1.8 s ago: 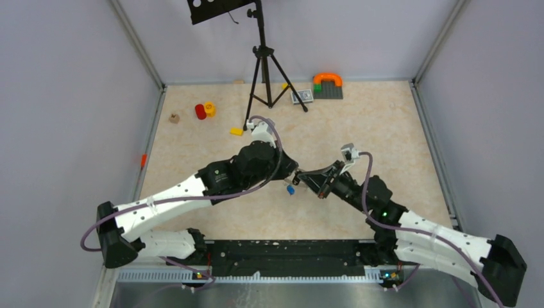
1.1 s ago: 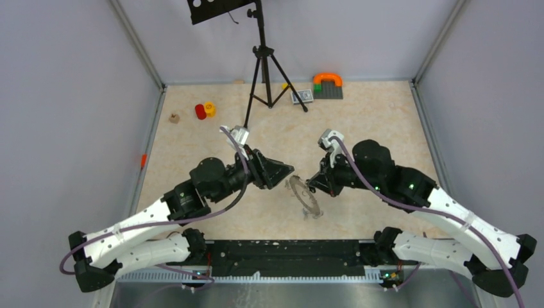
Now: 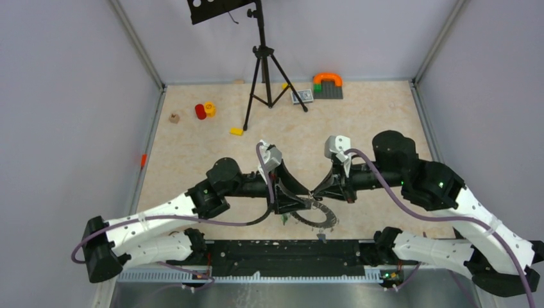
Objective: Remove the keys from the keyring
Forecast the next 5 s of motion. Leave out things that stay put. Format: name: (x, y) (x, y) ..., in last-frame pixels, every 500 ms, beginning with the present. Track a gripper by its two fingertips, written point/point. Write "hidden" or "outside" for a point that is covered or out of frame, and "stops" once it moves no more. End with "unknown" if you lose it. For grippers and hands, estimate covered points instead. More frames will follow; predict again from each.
large flat metal keyring: (313, 213) (315, 215) (317, 217) (307, 217) (293, 219) (279, 236) (276, 256) (287, 253) (286, 250) (287, 251) (298, 237)
key with blue tag: (321, 237) (321, 240) (320, 243) hidden hidden hidden (281, 295) (283, 255) (295, 259) hidden (296, 258)
key with green tag: (285, 219) (294, 227) (303, 236) hidden hidden hidden (263, 248) (266, 250) (258, 240) hidden hidden
robot's left gripper: (311, 194)/(311, 206) (315, 202)/(314, 212) (318, 208)/(318, 208) (302, 205)/(302, 205) (291, 207)/(291, 207) (286, 219)/(286, 219) (280, 250)/(280, 250) (291, 243)/(291, 243) stops
robot's right gripper: (313, 192)/(313, 192) (318, 188)/(318, 188) (321, 186)/(321, 186) (322, 190)/(322, 190) (323, 190)/(323, 190) (313, 203)/(316, 189) (320, 225)/(317, 204) (312, 241)/(304, 220) (307, 252)/(297, 231) (297, 246)/(290, 230) (296, 230)/(295, 229)

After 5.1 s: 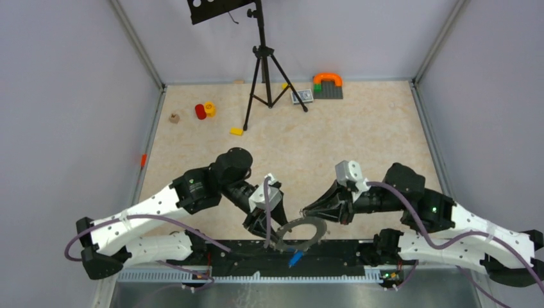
large flat metal keyring: (301, 233) (303, 214) (308, 209) (299, 195) (296, 189) (314, 195) stops
key with blue tag: (296, 258) (297, 222) hidden (309, 206) (289, 186) hidden hidden hidden hidden hidden hidden
key with green tag: hidden (279, 214) (316, 208) hidden (304, 169) stops
key with black tag: (271, 245) (272, 250) (272, 250) (272, 250) (272, 250) (272, 250) hidden (267, 255) hidden (277, 200) (276, 200)
robot's left gripper: (292, 233)/(284, 245) (292, 199)/(286, 230) (279, 172)/(288, 202) (260, 180)/(281, 190) (261, 214)/(282, 215) (265, 239)/(282, 245) (271, 248)/(284, 255) (271, 253)/(271, 253) (282, 226)/(282, 226) (268, 187)/(287, 192) (243, 163)/(267, 160)
robot's right gripper: (302, 212)/(302, 212) (306, 199)/(306, 199) (311, 188)/(311, 188) (308, 196)/(308, 196) (322, 200)/(323, 199) (318, 192)/(330, 189) (319, 191)/(327, 188) (319, 191)/(326, 188) (320, 189)/(328, 187) (319, 187)/(335, 184) (325, 174)/(343, 176)

